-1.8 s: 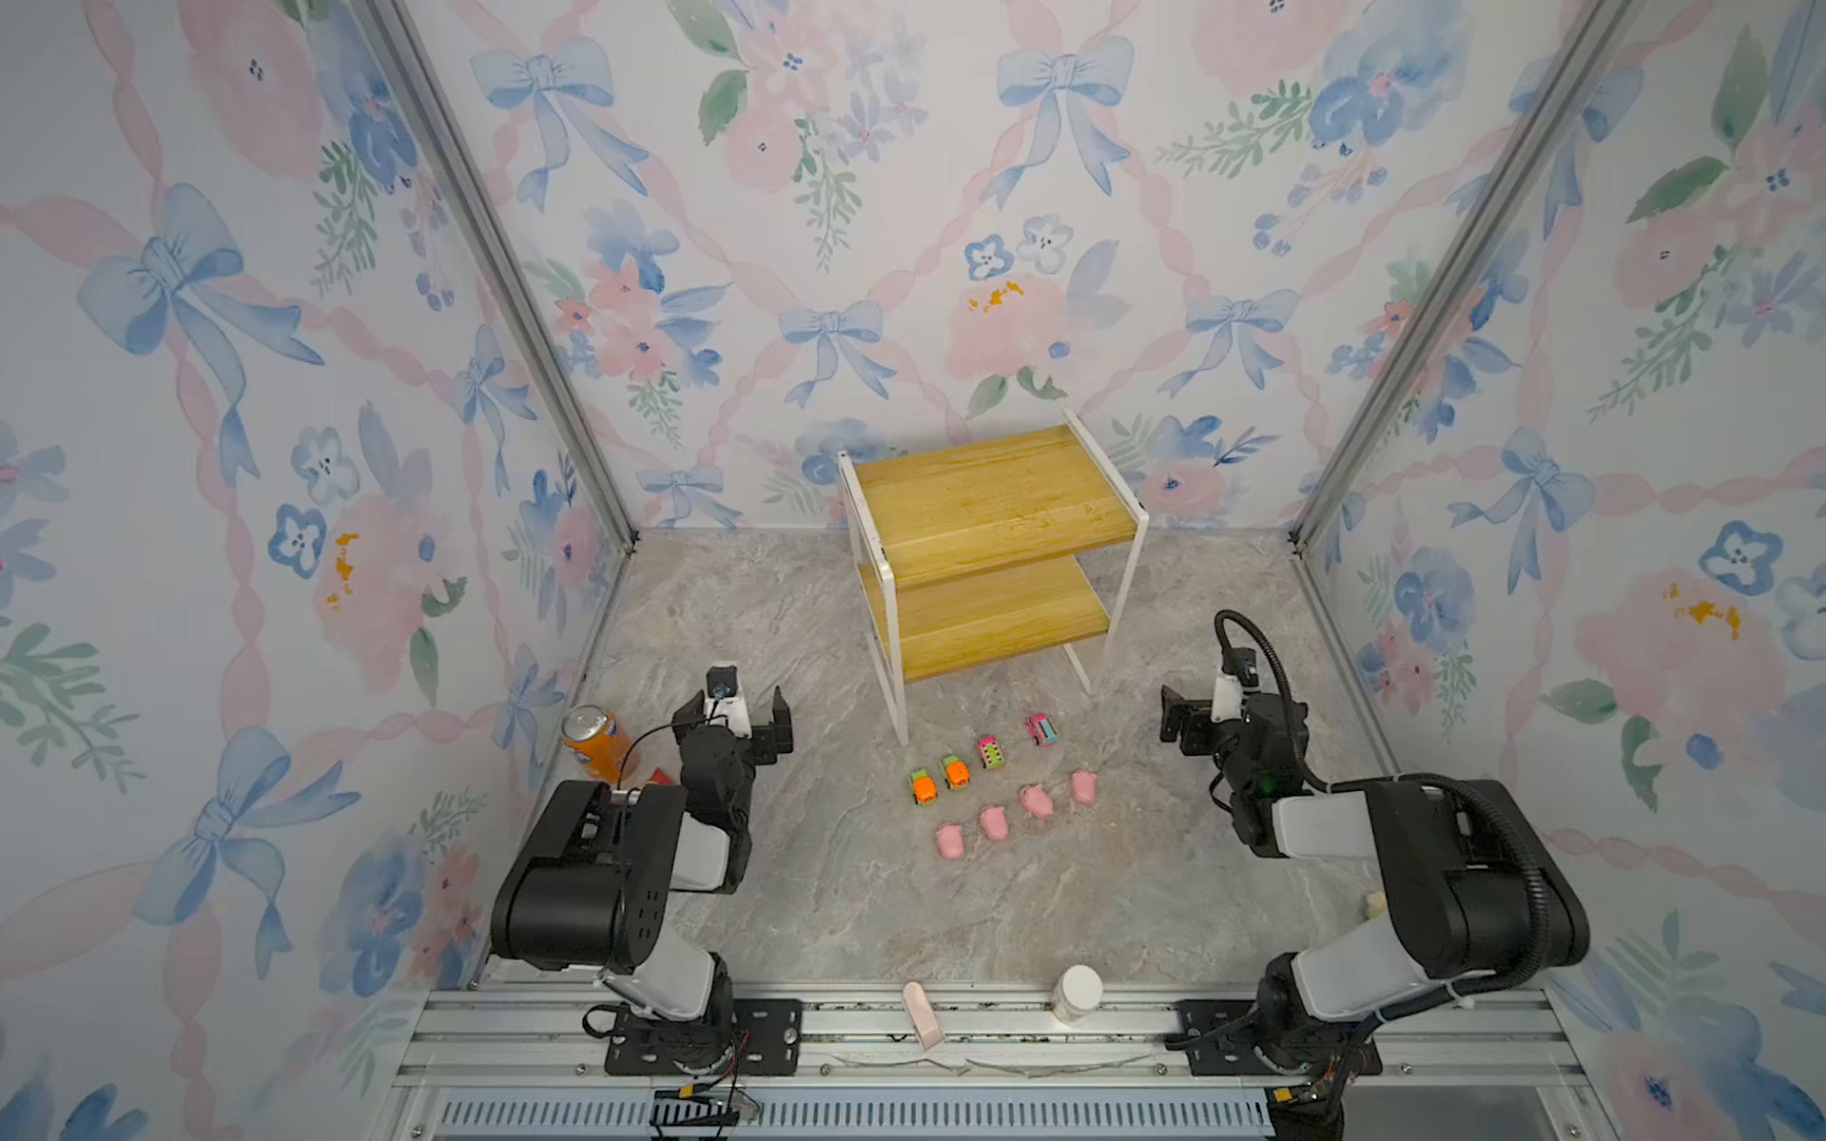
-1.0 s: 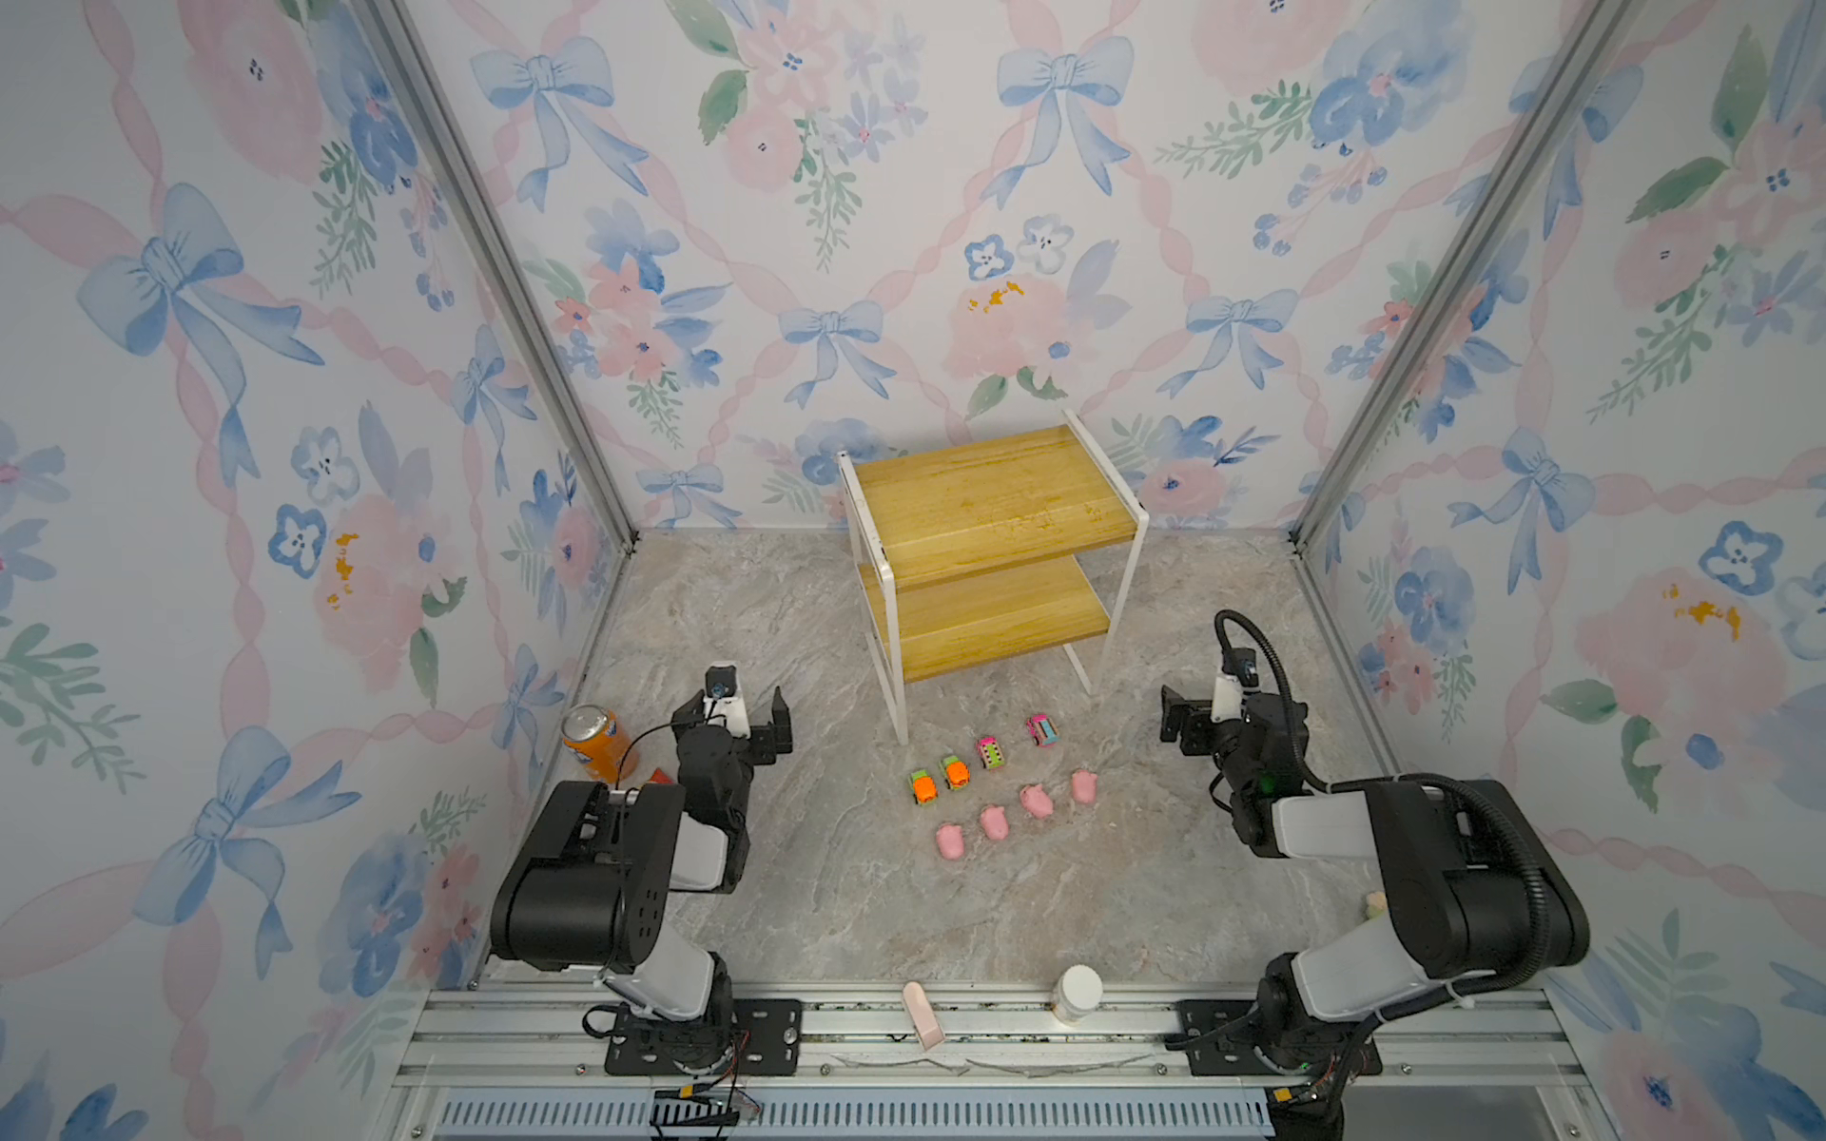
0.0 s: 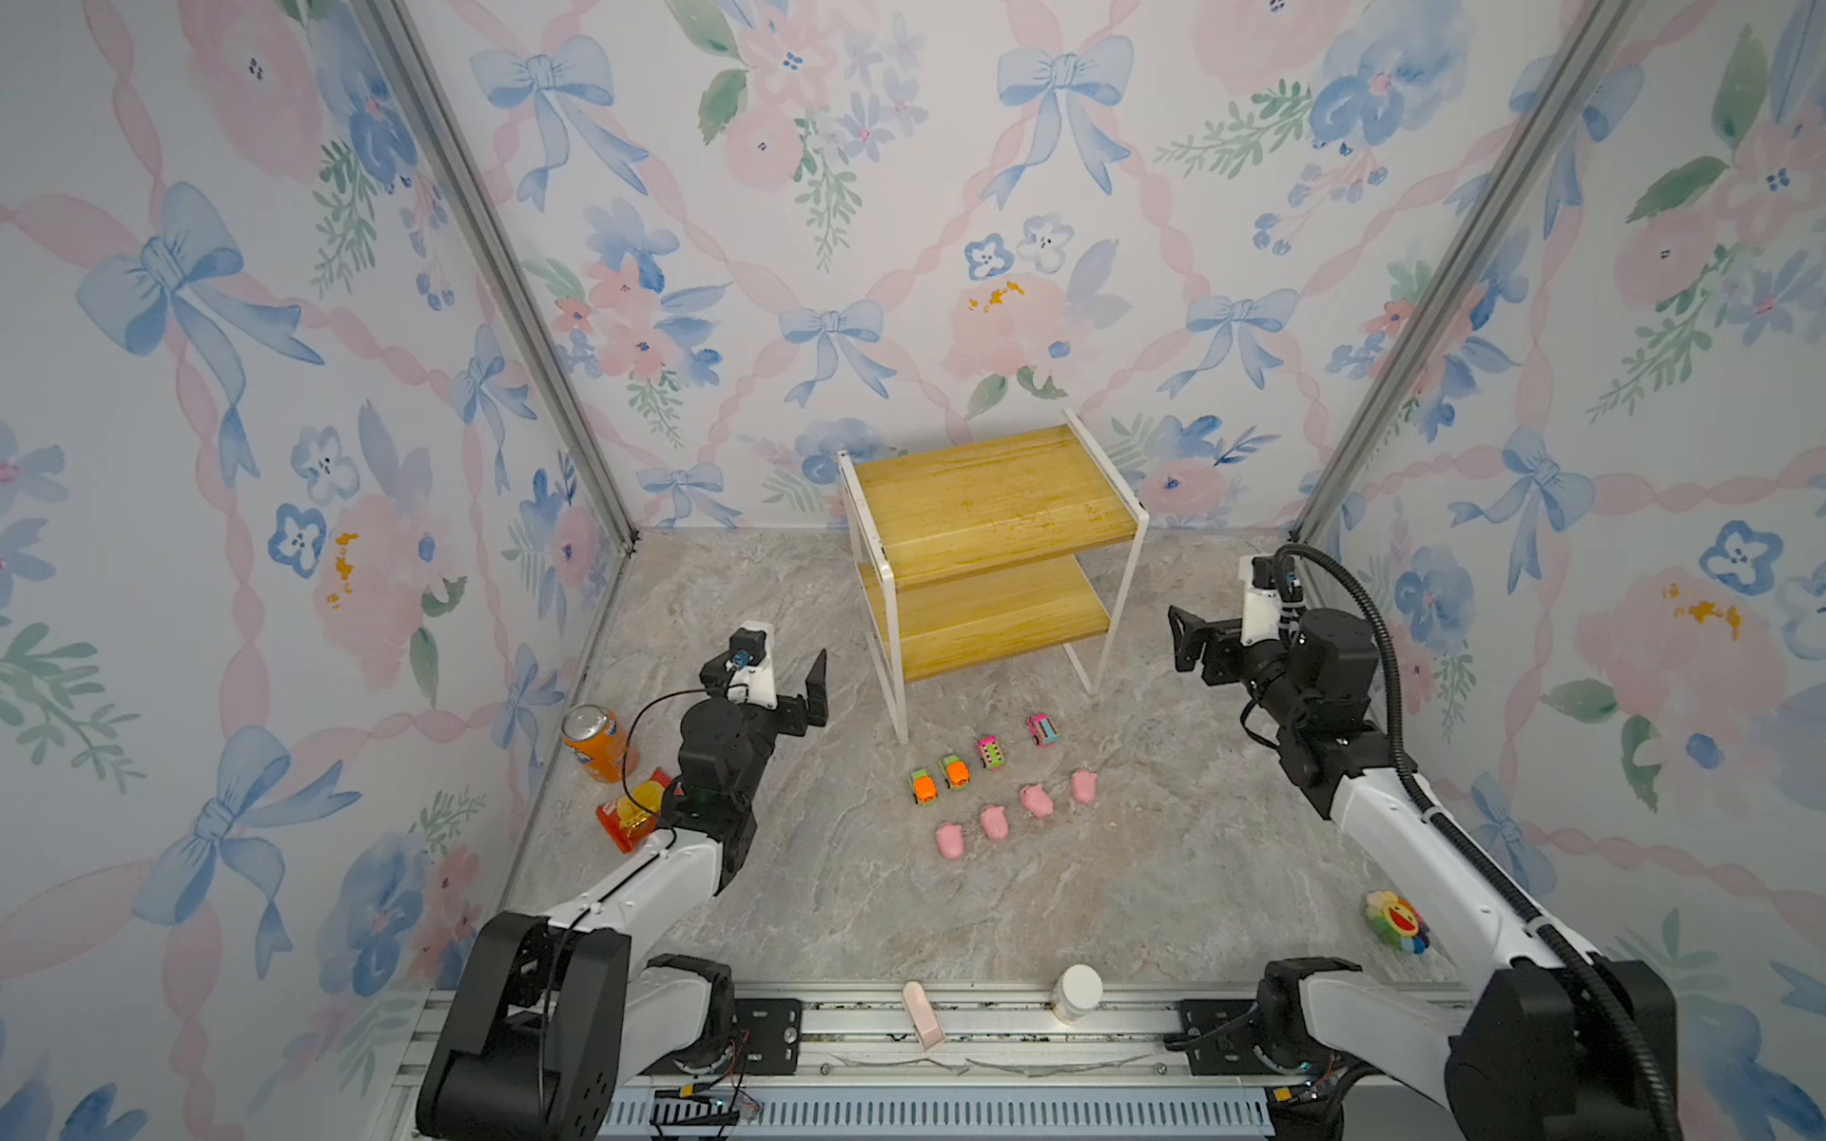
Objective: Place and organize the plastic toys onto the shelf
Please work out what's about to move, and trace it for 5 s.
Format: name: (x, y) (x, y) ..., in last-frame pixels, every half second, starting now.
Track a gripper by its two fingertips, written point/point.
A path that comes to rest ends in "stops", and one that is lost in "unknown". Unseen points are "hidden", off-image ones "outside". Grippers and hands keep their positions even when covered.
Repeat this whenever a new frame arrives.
pink toy pig: (1081, 784) (1081, 784) (1081, 784) (1081, 784) (1081, 784) (1081, 784) (1081, 784) (1081, 784) (1083, 784) (1083, 783) (1093, 729)
robot's left gripper: (751, 643)/(825, 655) (850, 729)/(914, 755) (839, 747)/(904, 769) stops
robot's right gripper: (1169, 613)/(1240, 603) (1094, 754)/(1151, 740) (1074, 818)/(1128, 806) (1068, 799)/(1118, 790) (1076, 774)/(1106, 770) (1069, 774)/(1093, 769) (1069, 779)/(1089, 775) (1073, 781)/(1087, 777) (1070, 783)/(1080, 780) (1062, 791)/(1070, 788) (1065, 732)/(1074, 727)

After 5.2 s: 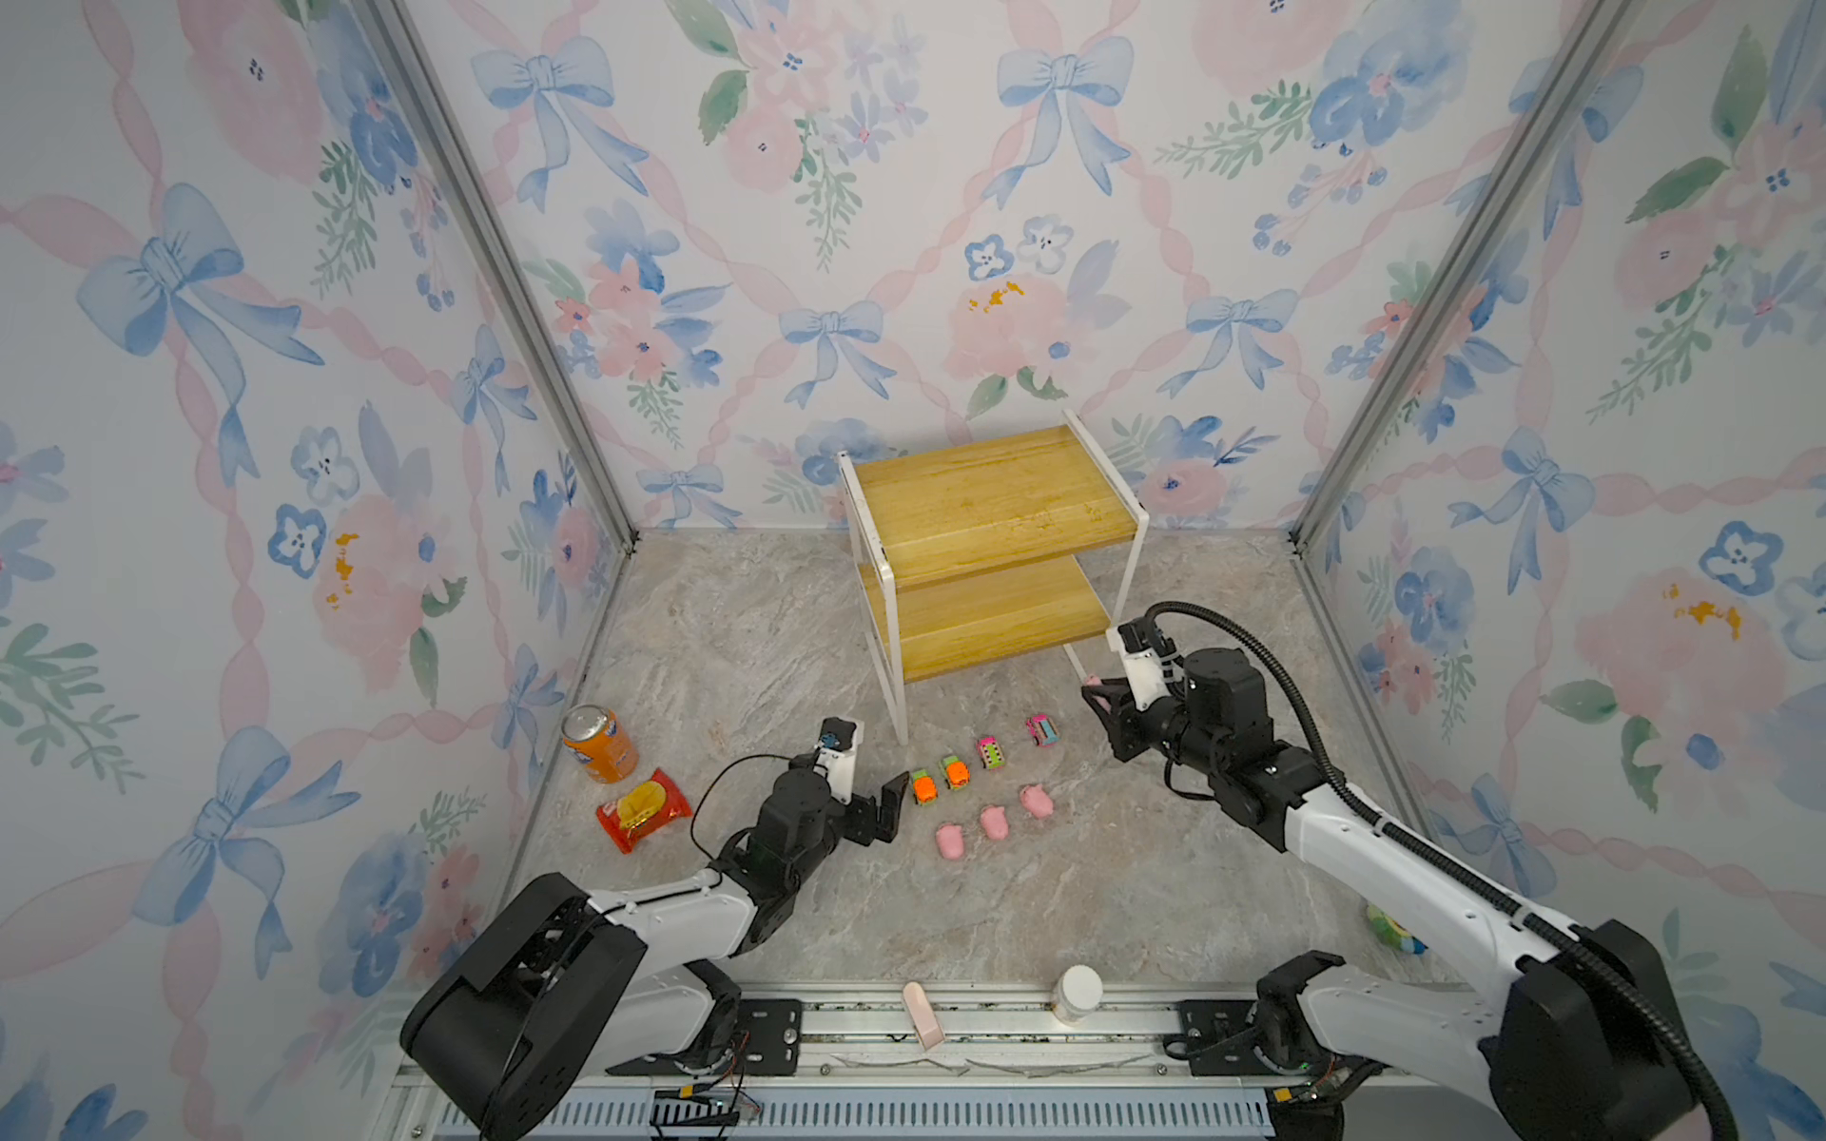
pink toy pig: (1101, 693) (1096, 662) (1087, 625) (1080, 617) (1073, 612) stops
robot's right gripper: (1083, 692)/(1094, 686) (1078, 660)/(1089, 654) (1069, 625)/(1080, 620) (1061, 612)/(1074, 607) (1058, 612)/(1071, 606) (1050, 614)/(1063, 608) (1046, 613)/(1066, 605) (1046, 617)/(1078, 604) (1065, 666)/(1103, 647) (1028, 814)/(1061, 793) (1025, 812)/(1055, 795)

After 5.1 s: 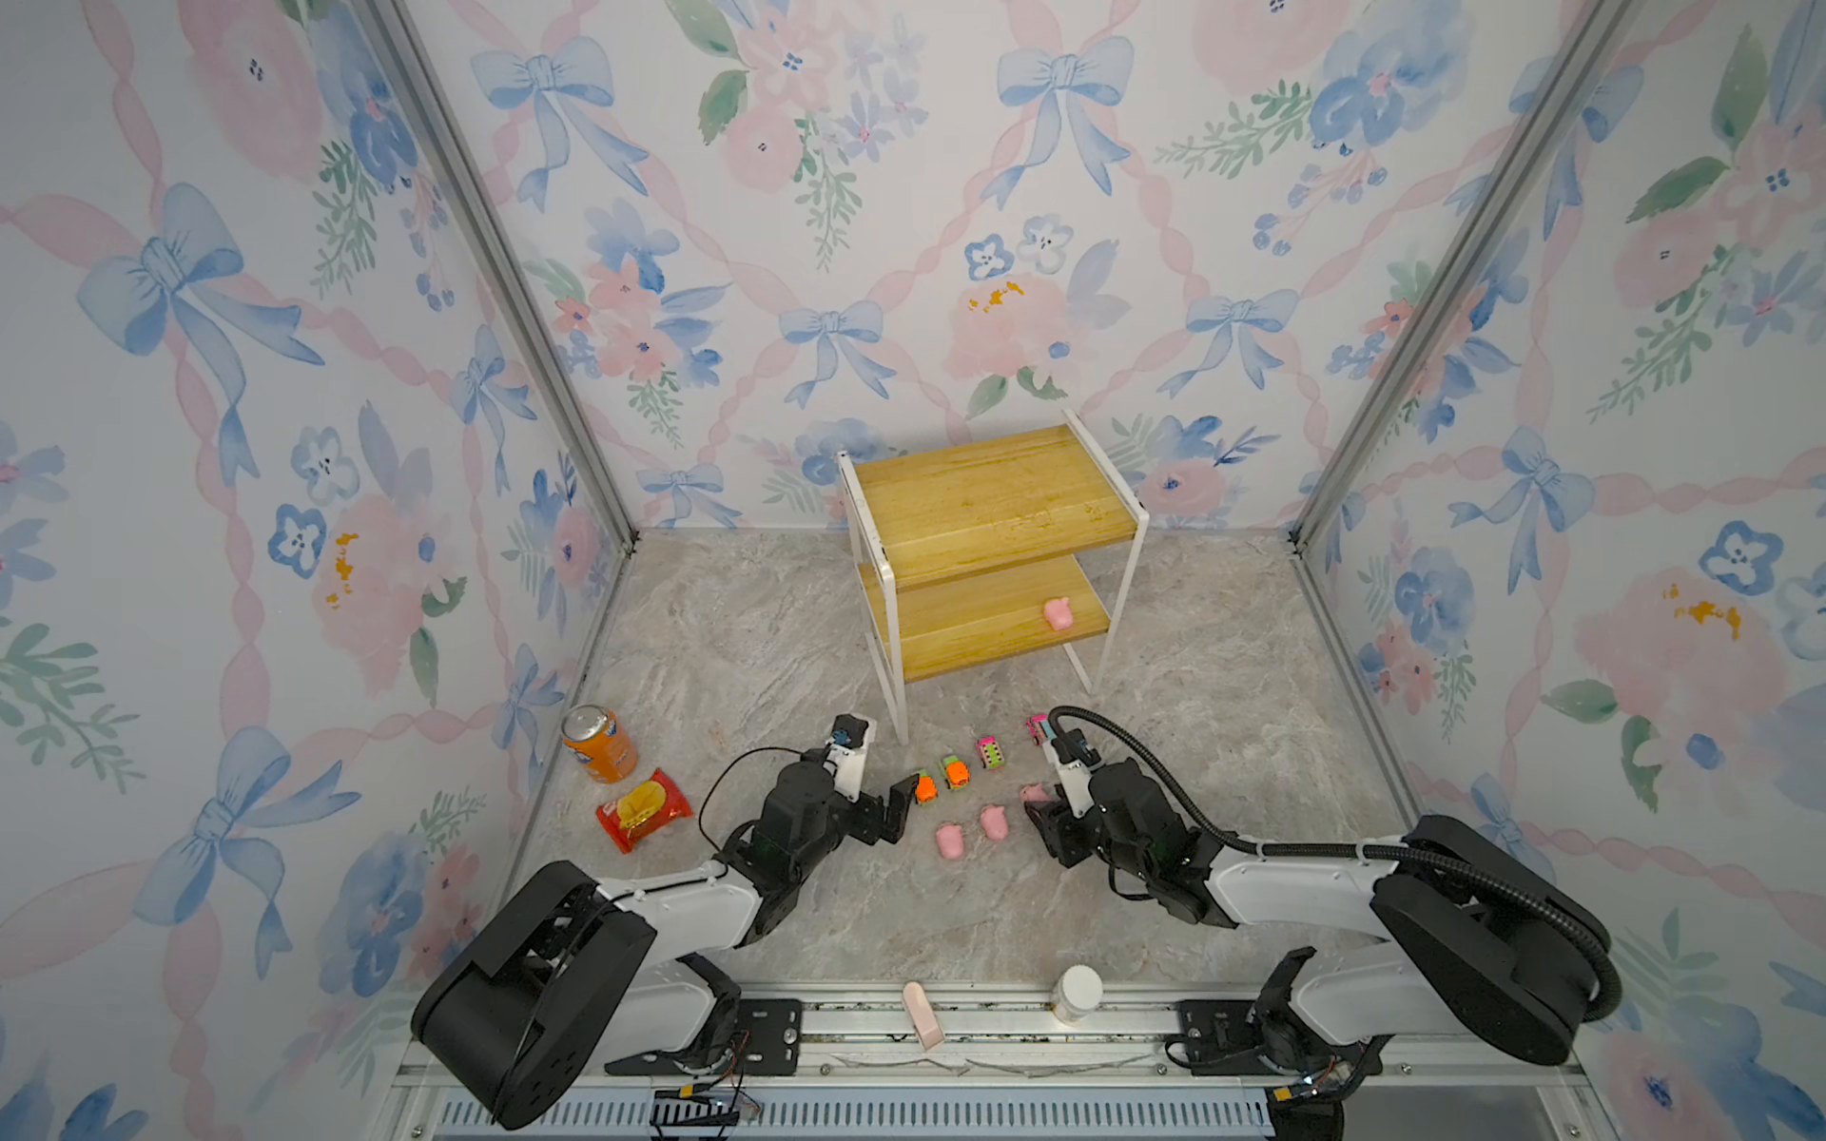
pink toy pig: (1036, 802) (1036, 802) (1036, 802) (1036, 795) (1034, 744) (1030, 656) (1030, 628) (1016, 619) stops
robot's right gripper: (1027, 807)/(1057, 791) (1026, 807)/(1053, 791) (1026, 808)/(1042, 798) (1028, 807)/(1040, 799) (1025, 764)/(1038, 757) (1024, 659)/(1039, 653) (1019, 637)/(1036, 635) (1002, 630)/(1019, 627) (997, 626)/(1015, 624) stops

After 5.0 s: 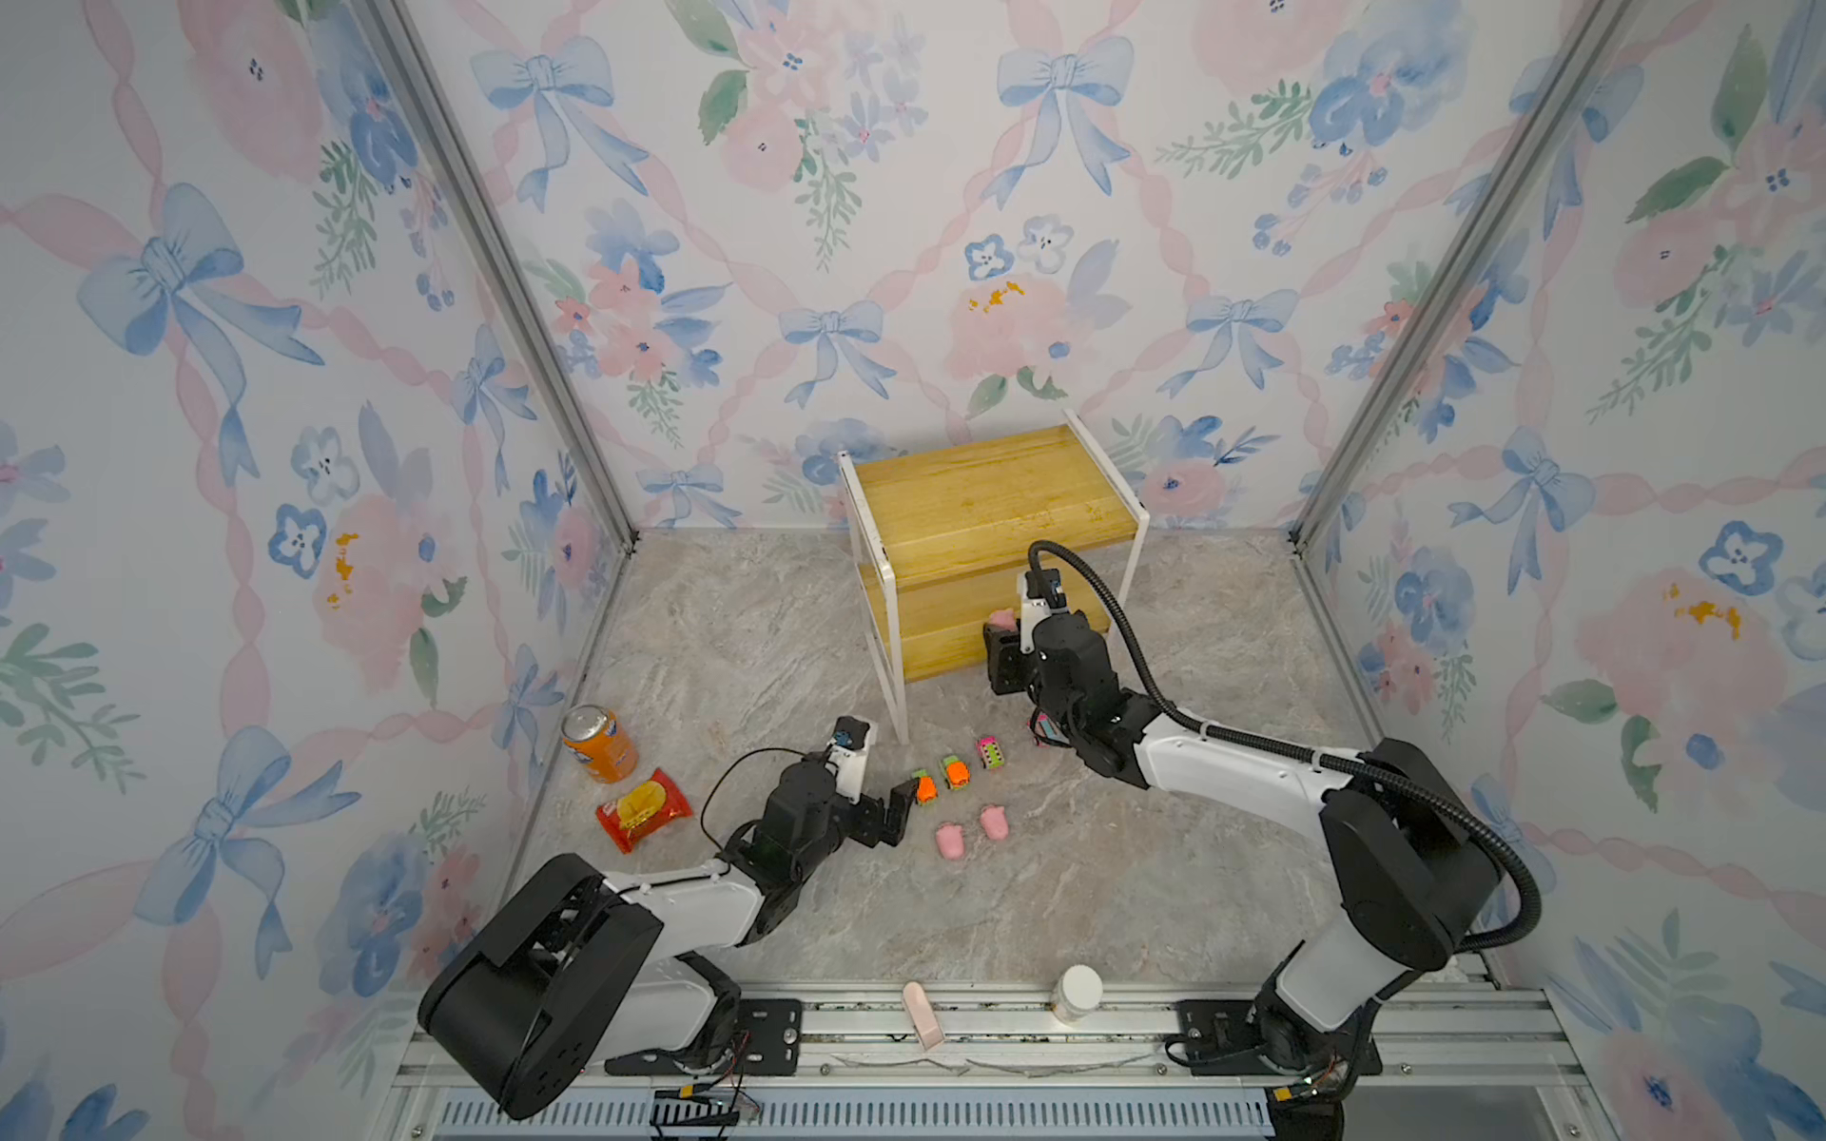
pink toy pig: (993, 822) (993, 822) (993, 822) (993, 822) (993, 822) (993, 822) (992, 812) (989, 748) (984, 676) (977, 652) (970, 637)
robot's right gripper: (984, 629)/(1015, 624) (991, 636)/(1030, 629) (1013, 731)/(1048, 710) (1007, 845)/(1039, 820) (983, 846)/(1015, 823) (981, 834)/(1007, 817) (981, 829)/(998, 817) (981, 765)/(999, 753) (967, 672)/(987, 660) (960, 661)/(981, 652) (957, 646)/(979, 639)

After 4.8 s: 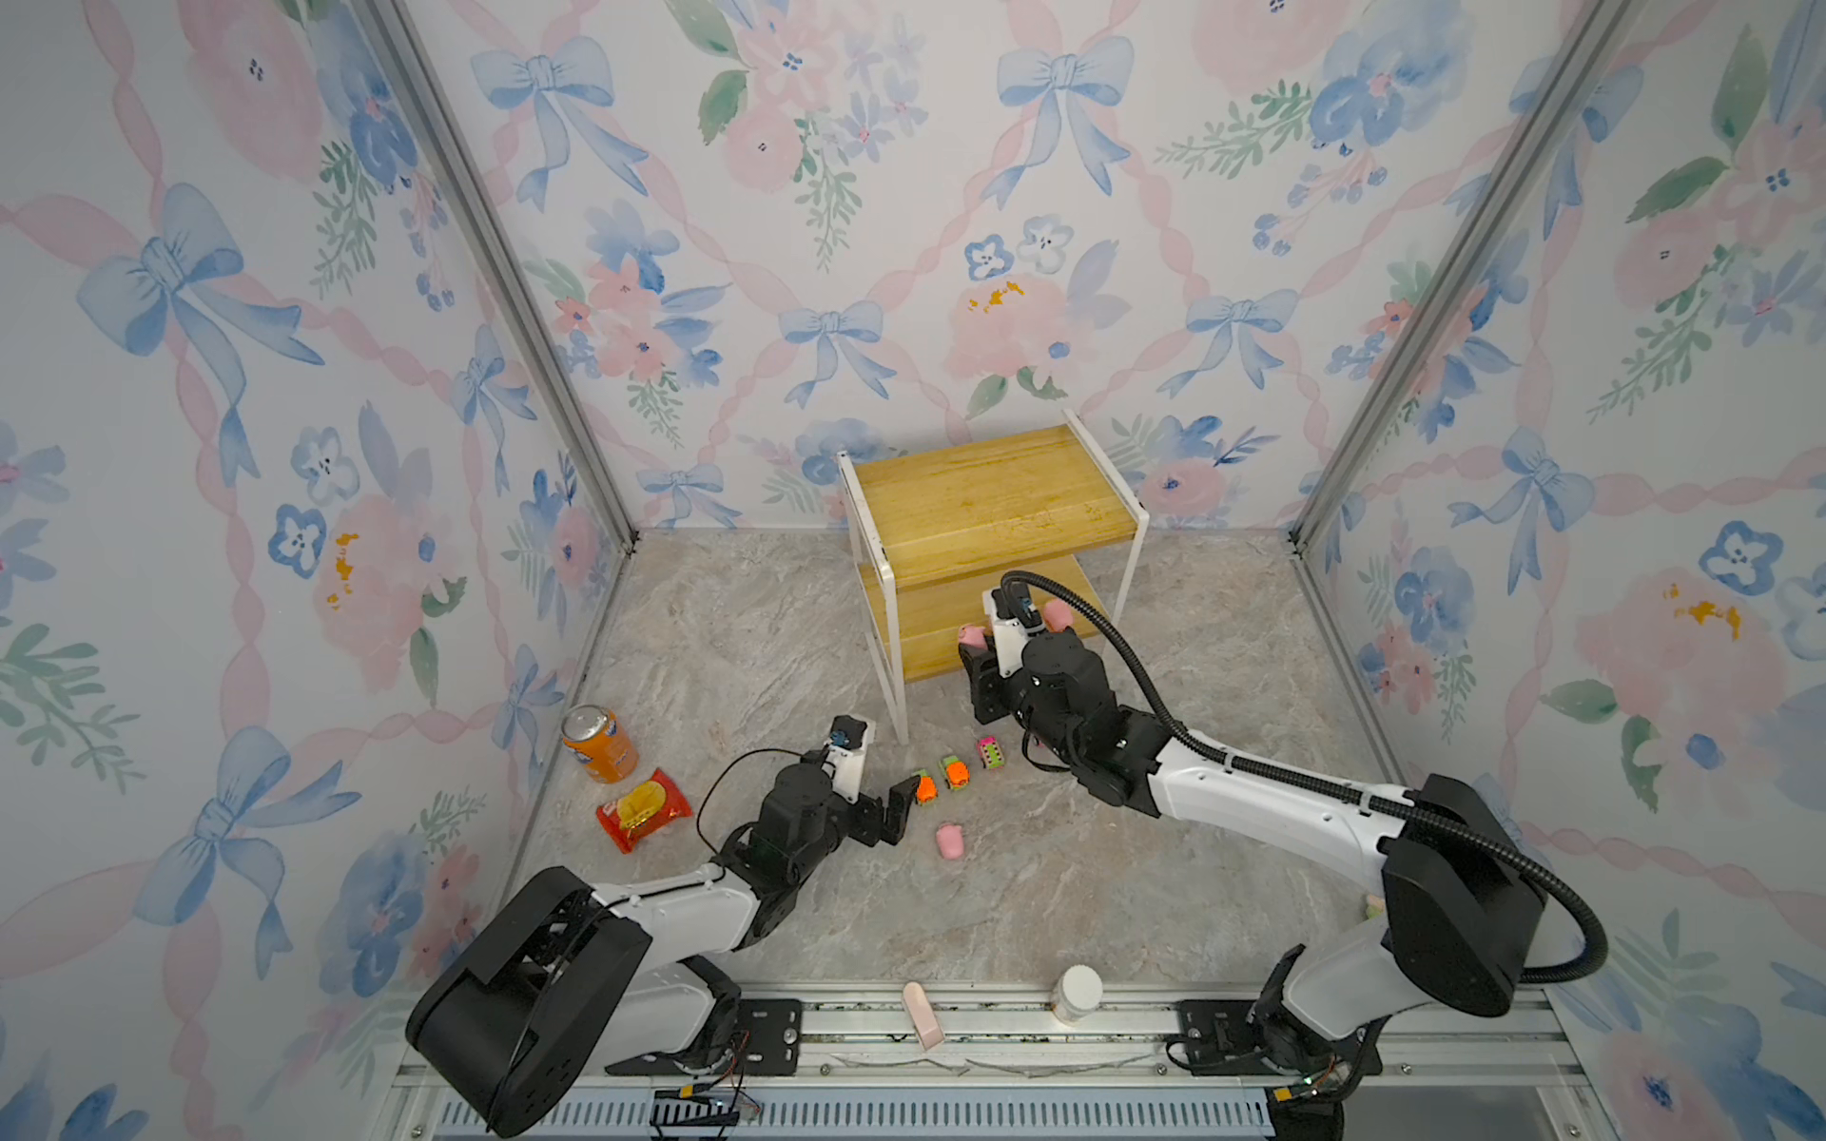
robot's right gripper: (960, 648)/(981, 640) (953, 649)/(974, 642) (951, 645)/(973, 639) (947, 650)/(969, 645) (947, 648)/(969, 643) (942, 645)/(967, 639) (937, 649)/(973, 641) (973, 701)/(1016, 681) (993, 832)/(1027, 806) (947, 854)/(979, 826) (930, 858)/(960, 832)

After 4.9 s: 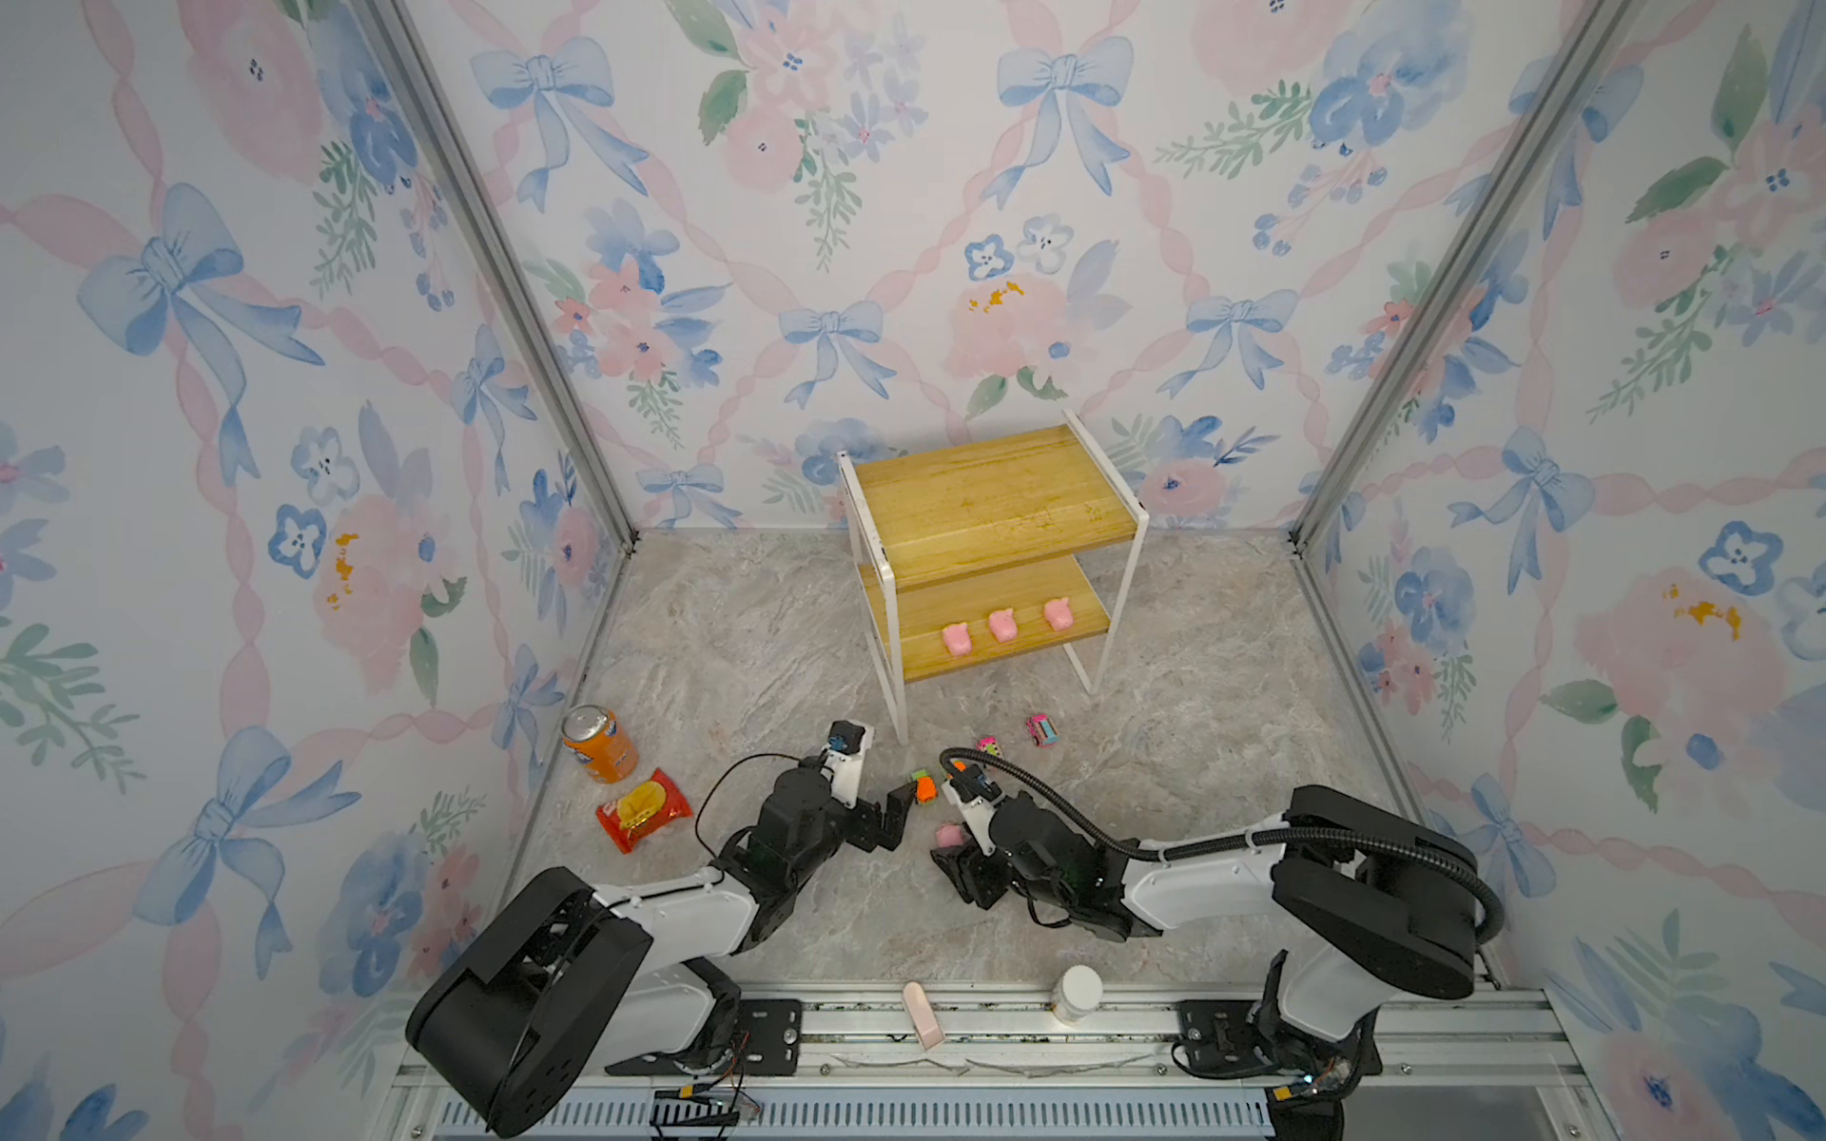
pink toy pig: (950, 839) (950, 839) (950, 839) (950, 839) (948, 837) (946, 826) (943, 776) (941, 696) (936, 664) (928, 658) (921, 654)
robot's right gripper: (933, 857)/(964, 830) (933, 851)/(951, 836) (928, 855)/(954, 833) (936, 860)/(960, 841) (939, 855)/(956, 841) (941, 853)/(957, 840) (934, 800)/(951, 787) (938, 702)/(958, 690) (930, 679)/(950, 670) (921, 669)/(942, 661) (909, 666)/(931, 658)

